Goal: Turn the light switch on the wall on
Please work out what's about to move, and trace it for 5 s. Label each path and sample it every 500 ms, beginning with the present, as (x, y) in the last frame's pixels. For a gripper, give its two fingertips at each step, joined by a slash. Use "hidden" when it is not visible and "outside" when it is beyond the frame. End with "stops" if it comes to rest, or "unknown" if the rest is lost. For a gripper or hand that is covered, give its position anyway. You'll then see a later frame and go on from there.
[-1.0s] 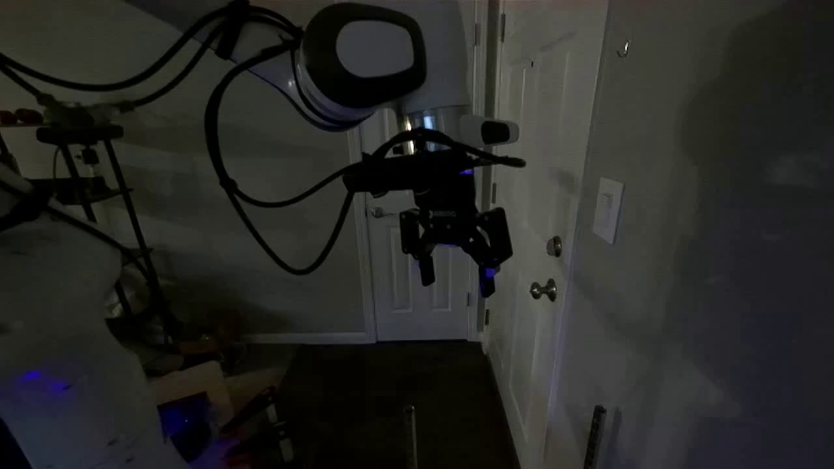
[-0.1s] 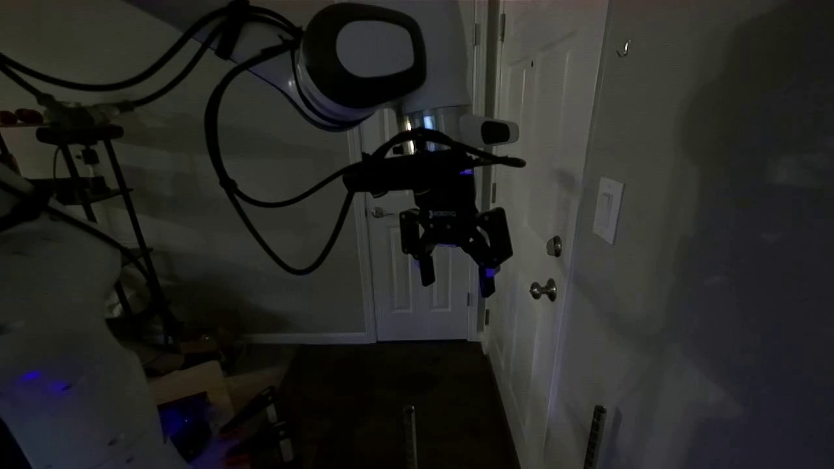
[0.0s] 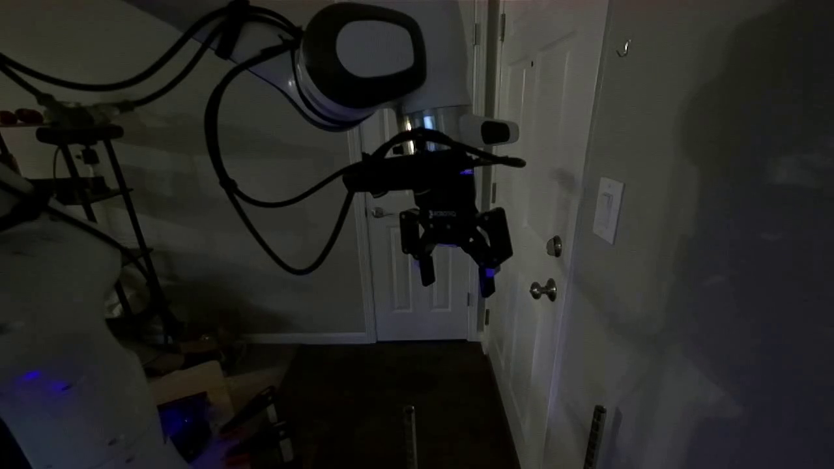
gripper: (487, 295)/(433, 285) (504, 299)/(470, 294) (498, 286)/(494, 285) (515, 251)/(513, 251) (545, 245)/(543, 245) (571, 234)/(570, 234) (581, 221)/(580, 221) (581, 220)/(580, 220) (588, 205)/(587, 206) (608, 184)/(606, 184) (598, 198)/(597, 199)

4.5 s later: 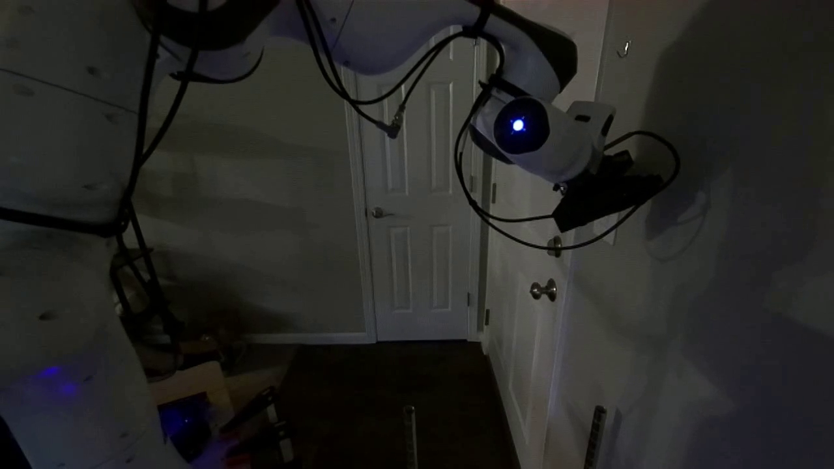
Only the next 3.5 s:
gripper: (608, 184)/(607, 184) (599, 196)/(598, 196) (575, 230)/(574, 230) (576, 226)/(575, 226) (586, 218)/(585, 218) (593, 212)/(592, 212) (604, 205)/(603, 205) (605, 205)/(604, 205)

